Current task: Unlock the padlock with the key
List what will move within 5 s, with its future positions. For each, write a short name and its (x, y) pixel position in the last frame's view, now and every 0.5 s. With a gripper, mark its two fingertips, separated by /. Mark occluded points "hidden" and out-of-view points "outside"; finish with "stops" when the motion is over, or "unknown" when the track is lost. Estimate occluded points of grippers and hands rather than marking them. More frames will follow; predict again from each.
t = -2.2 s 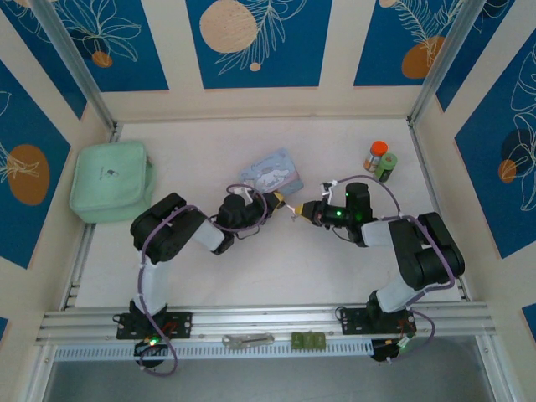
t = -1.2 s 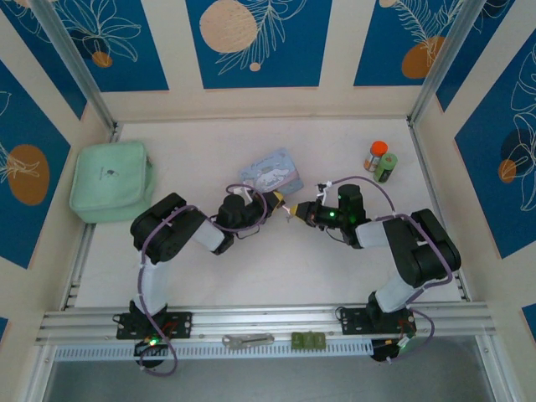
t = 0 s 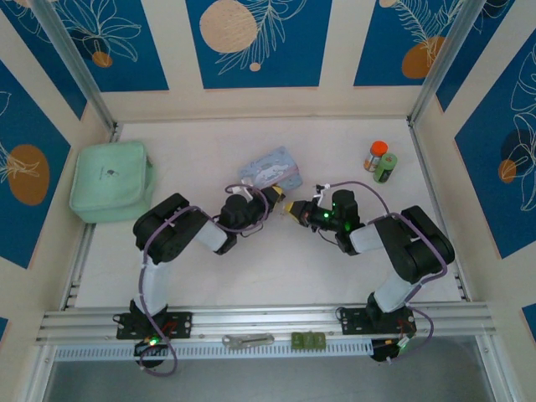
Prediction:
silver keys on a ring: (285, 209) (288, 209) (290, 207) (286, 204) (284, 203) (282, 200) (280, 198) (279, 198) (278, 198) (279, 201) (283, 209)
robot's left gripper: (281, 193)/(281, 191) (282, 193)/(282, 192) (282, 194)/(283, 193) (279, 192)/(280, 191) (279, 193)/(279, 192) (280, 192)/(280, 191) (277, 186)/(277, 185) (272, 170)/(273, 170) (273, 181)/(273, 180) (274, 189)/(275, 188) (280, 196)/(281, 195)
robot's right gripper: (287, 207)/(287, 207) (291, 205)/(291, 205) (293, 203)/(293, 203) (288, 201)/(289, 201) (285, 200)/(285, 200) (286, 200)/(286, 200) (281, 194)/(281, 195) (277, 179)/(277, 179) (278, 190)/(278, 191) (279, 197)/(279, 199) (285, 203)/(284, 212)

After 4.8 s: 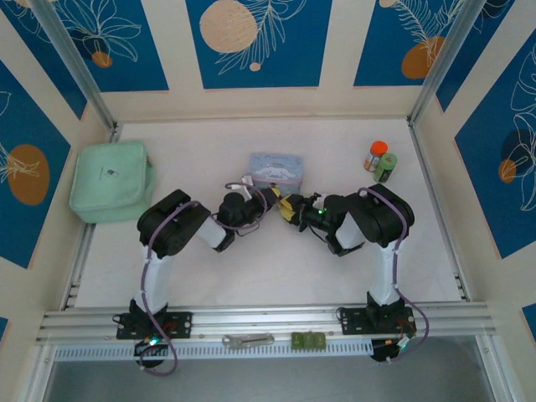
blue tin box: (276, 175) (281, 180) (282, 186) stops
small black padlock: (278, 197) (282, 204) (280, 213) (278, 215) (276, 215) (273, 216) stops
silver keys on a ring: (281, 205) (285, 215) (284, 224) (282, 226) (281, 228) (279, 229) (279, 229) (280, 229) (281, 229) (281, 229) (275, 225)
robot's left gripper: (278, 193)/(279, 192) (282, 200)/(283, 199) (280, 211)/(281, 210) (277, 217)/(279, 217) (268, 219)/(277, 217) (232, 208)/(245, 201) (212, 206)/(228, 195) (209, 207)/(224, 196) (208, 209)/(223, 198) (206, 207)/(221, 196) (195, 207)/(210, 195)
robot's right gripper: (282, 200)/(282, 206) (292, 211)/(295, 223) (314, 212)/(324, 223) (324, 218)/(337, 229) (317, 211)/(332, 219) (278, 214)/(295, 213) (256, 221)/(270, 215) (267, 223)/(277, 217) (273, 221)/(277, 217) (275, 216)/(276, 216) (268, 211)/(268, 211)

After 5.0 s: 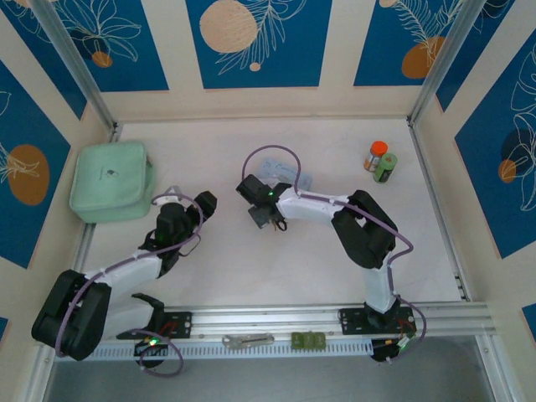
small black padlock: (271, 214) (265, 209) (260, 203) (250, 199) (265, 203) (301, 210) (316, 213) stops
silver keys on a ring: (275, 225) (267, 219) (267, 210) (256, 213) (267, 215) (301, 222) (314, 224) stops
robot's left gripper: (195, 207)/(210, 195) (195, 207)/(210, 195) (195, 208)/(210, 195) (195, 208)/(210, 195) (198, 208)/(215, 193) (207, 207)/(224, 194) (209, 204)/(226, 191) (210, 204)/(227, 191) (211, 203)/(228, 190) (210, 202)/(227, 190) (170, 197)/(191, 184)
robot's right gripper: (268, 211)/(269, 211) (262, 205)/(262, 205) (259, 197)/(259, 196) (251, 200)/(251, 199) (261, 203)/(261, 203) (311, 210)/(312, 210) (320, 216)/(320, 216) (321, 217)/(321, 217) (321, 215)/(324, 216) (322, 212)/(332, 215) (344, 185)/(356, 189)

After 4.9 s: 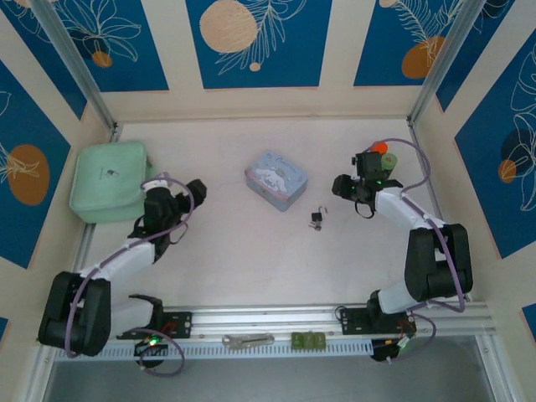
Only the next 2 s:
robot's left gripper: (178, 197)/(199, 184) (142, 196)/(172, 187) (142, 202)/(172, 196) (152, 199)/(181, 197) (154, 190)/(183, 190)
robot's right gripper: (339, 188)/(351, 191) (351, 192)/(363, 193) (346, 190)/(374, 193) (345, 185)/(373, 187) (345, 185)/(373, 187)

